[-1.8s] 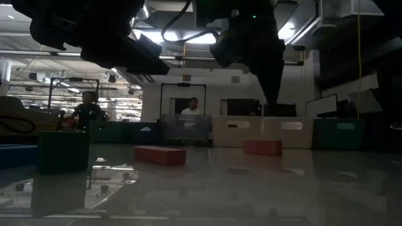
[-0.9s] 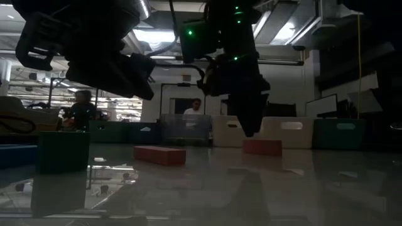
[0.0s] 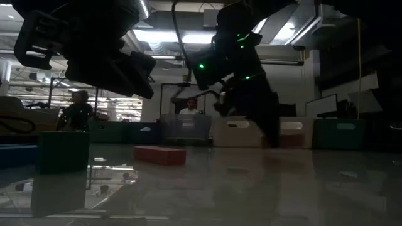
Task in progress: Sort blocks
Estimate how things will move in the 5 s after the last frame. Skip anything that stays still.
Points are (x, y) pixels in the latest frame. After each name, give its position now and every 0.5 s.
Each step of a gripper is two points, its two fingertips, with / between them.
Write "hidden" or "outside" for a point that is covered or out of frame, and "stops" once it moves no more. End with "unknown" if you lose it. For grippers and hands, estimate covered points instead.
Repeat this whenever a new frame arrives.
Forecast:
red block: (283, 141) (285, 116) (281, 106) hidden hidden hidden hidden hidden hidden hidden hidden
red block: (160, 155) (160, 155) (160, 155) (160, 155) (160, 155) (159, 155) (184, 140) (215, 121) (234, 105) (241, 93) (242, 89)
robot's left gripper: (148, 96)/(132, 94) (156, 85)/(141, 82) (163, 75)/(148, 71) (173, 67)/(161, 59) (180, 128)/(166, 127) (156, 149)/(139, 151) (154, 165)/(141, 167) (211, 129)/(208, 129) (227, 110)/(227, 111) (237, 93)/(238, 94) (238, 89)/(239, 90)
robot's right gripper: (275, 145)/(275, 144) (280, 117)/(280, 116) (278, 110)/(280, 108) (274, 113)/(278, 109) (267, 73)/(271, 71) (262, 24)/(267, 26) (281, 50)/(285, 52) (258, 80)/(260, 93) (248, 78)/(257, 99) (247, 74)/(255, 94) (247, 81)/(250, 87)

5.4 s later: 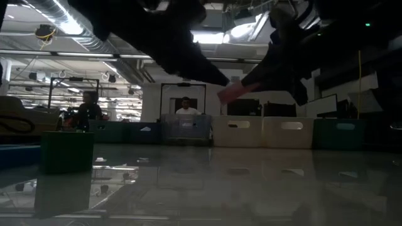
blue block: (22, 156) (22, 156) (22, 156) (22, 156) (26, 151) (58, 139) (109, 117) (149, 108) (147, 123) hidden hidden
long blue block: hidden hidden hidden hidden (74, 119) (106, 142) (122, 154) stops
robot's left gripper: (226, 81)/(228, 82) (144, 110)/(143, 108) (99, 120)/(93, 114) (66, 127)/(50, 123) (70, 148)/(55, 145) (64, 152)/(57, 152) (141, 115)/(142, 117) (154, 97)/(157, 101) (155, 107)/(162, 107) (143, 92)/(142, 76) (120, 113)/(112, 104)
robot's right gripper: (243, 81)/(245, 85) (265, 73)/(268, 75) (283, 102)/(286, 102) (279, 110)/(287, 110) (278, 110)/(287, 111) (274, 111)/(282, 113) (257, 89)/(261, 98) (259, 75)/(260, 85) (267, 66)/(266, 77) stops

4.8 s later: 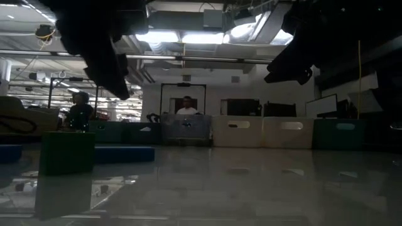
green block: (67, 153) (67, 153) (67, 153) (67, 153) (67, 153) (67, 153) (67, 153) (67, 153) (67, 153) (69, 153) (100, 150)
long blue block: (122, 154) (123, 154) (129, 149) (153, 124) (147, 105) (143, 119) (142, 124) stops
robot's left gripper: (126, 97)/(120, 83) (122, 139)/(111, 135) (124, 165)/(117, 170) (158, 119)/(158, 121) (149, 98)/(151, 100) (145, 108)/(151, 108) (139, 93)/(140, 78) (93, 84)/(81, 68) (89, 97)/(44, 92) (95, 123)/(53, 127) (107, 141)/(76, 148)

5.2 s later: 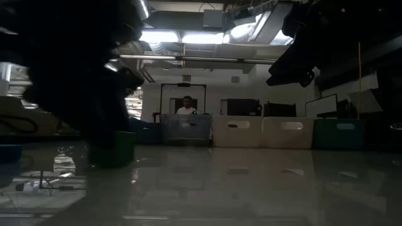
green block: (112, 149) (212, 93) (223, 75) (231, 60) (231, 62) (232, 63) (240, 66) (271, 83) (312, 108) (317, 114) hidden
robot's left gripper: (126, 141)/(111, 143) (214, 91)/(215, 90) (232, 60)/(236, 58) (233, 58)/(237, 56) (233, 59)/(236, 57) (233, 57)/(236, 56) (209, 43)/(213, 42) (131, 86)/(127, 78) (122, 86)/(117, 78) (79, 93)/(71, 70) outside
robot's right gripper: (269, 70)/(267, 81) (263, 68)/(269, 84) (250, 37)/(255, 57) (236, 43)/(240, 65) (225, 48)/(230, 70) (222, 52)/(226, 68) (223, 65)/(227, 78) (258, 77)/(263, 83) (308, 109)/(315, 108) (310, 110)/(319, 109) (307, 111)/(319, 109)

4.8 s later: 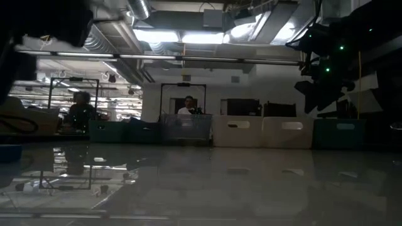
blue block: (6, 153) (6, 153) (5, 153) (4, 154) (73, 126) (142, 98) (145, 98) (148, 99) hidden hidden hidden
robot's left gripper: outside outside outside outside (74, 130)/(79, 126) (150, 89)/(154, 88) (149, 94)/(153, 94) (147, 95)/(154, 95) (147, 87)/(156, 86) (129, 53)/(132, 46) (132, 42)/(127, 32)
robot's right gripper: (308, 111)/(320, 109) (305, 112)/(317, 111) (306, 112)/(318, 111) (302, 112)/(314, 113) (298, 111)/(309, 114) (296, 109)/(306, 113) (296, 109)/(306, 113) (296, 109)/(306, 113) (293, 105)/(302, 109) (294, 64)/(301, 73) (289, 45)/(288, 60)

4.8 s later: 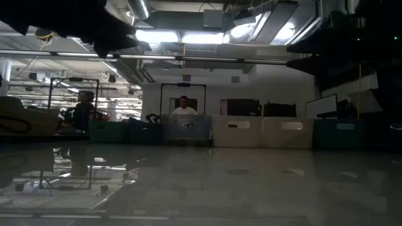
robot's left gripper: (138, 42)/(136, 32) (116, 38)/(110, 28) (101, 38)/(94, 28) (109, 54)/(104, 47) (110, 73)/(112, 70) (111, 80)/(113, 79) (110, 78)/(112, 76) (108, 65)/(110, 61) stops
robot's right gripper: (288, 47)/(288, 61) (301, 47)/(301, 59) (324, 43)/(317, 57) (324, 50)/(312, 67) (318, 62)/(310, 71) (318, 64)/(310, 72) (319, 62)/(310, 71) (320, 54)/(311, 64) stops

